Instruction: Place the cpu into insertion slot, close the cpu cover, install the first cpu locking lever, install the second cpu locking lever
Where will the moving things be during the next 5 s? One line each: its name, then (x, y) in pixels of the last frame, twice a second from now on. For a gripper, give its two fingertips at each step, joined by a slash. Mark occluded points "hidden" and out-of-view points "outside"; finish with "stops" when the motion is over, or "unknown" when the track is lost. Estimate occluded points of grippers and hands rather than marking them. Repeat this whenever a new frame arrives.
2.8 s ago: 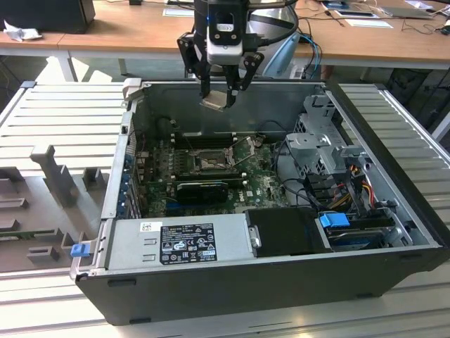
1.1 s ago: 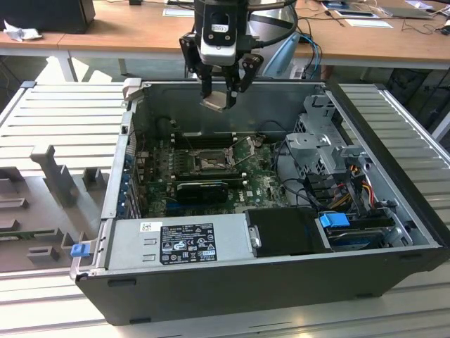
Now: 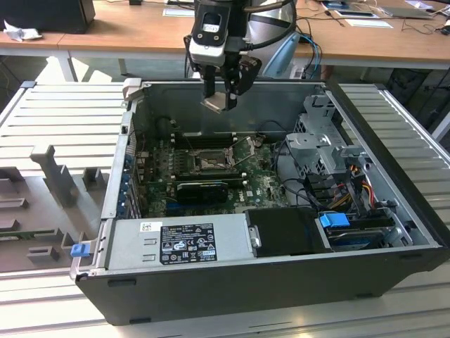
gripper: (229, 109)/(211, 98) (229, 109)/(212, 98) (229, 110)/(212, 99) (229, 110)/(212, 99) (229, 111)/(212, 100) (229, 111)/(213, 100) (229, 112)/(213, 100) (229, 113)/(213, 102) (228, 115)/(214, 103) (228, 117)/(214, 105) (228, 120)/(214, 107)

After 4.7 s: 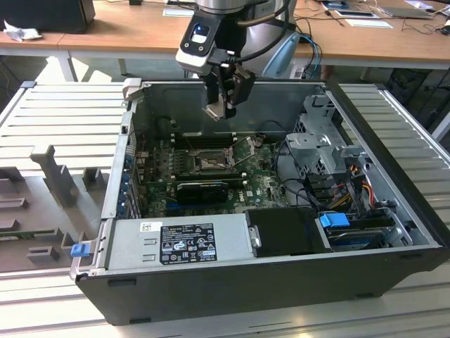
silver cpu chip: (219, 108) (219, 112) (219, 115) (219, 118) (219, 121) (219, 124) (219, 127) (219, 130) (219, 133) stops
gripper: (228, 118)/(214, 106) (228, 120)/(215, 108) (228, 122)/(215, 109) (227, 126)/(215, 113) (227, 129)/(215, 116) (226, 133)/(216, 119) (226, 136)/(216, 122) (225, 138)/(217, 124) (225, 141)/(218, 127) (224, 142)/(219, 128) (224, 145)/(219, 130)

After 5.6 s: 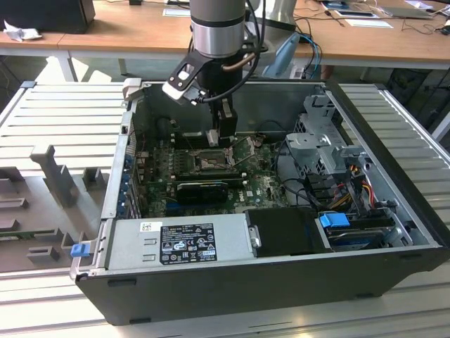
silver cpu chip: (218, 137) (218, 138) (218, 139) (218, 139) (218, 140) (217, 141) (217, 144) (216, 147) (215, 150) stops
gripper: (224, 146)/(219, 131) (224, 147)/(219, 133) (223, 147)/(219, 133) (223, 148)/(219, 133) (223, 149)/(219, 135) (223, 150)/(219, 135) (222, 152)/(219, 137) (220, 157)/(217, 142) (219, 160)/(218, 145) stops

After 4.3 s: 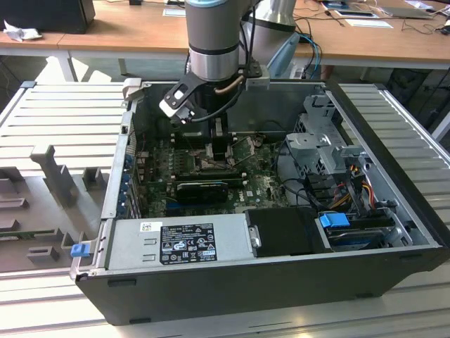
gripper: (219, 160)/(218, 146) (219, 161)/(218, 147) (219, 162)/(218, 148) (219, 163)/(218, 148) (219, 163)/(217, 148) (218, 164)/(216, 149) (216, 165)/(214, 151) (215, 166)/(213, 151) stops

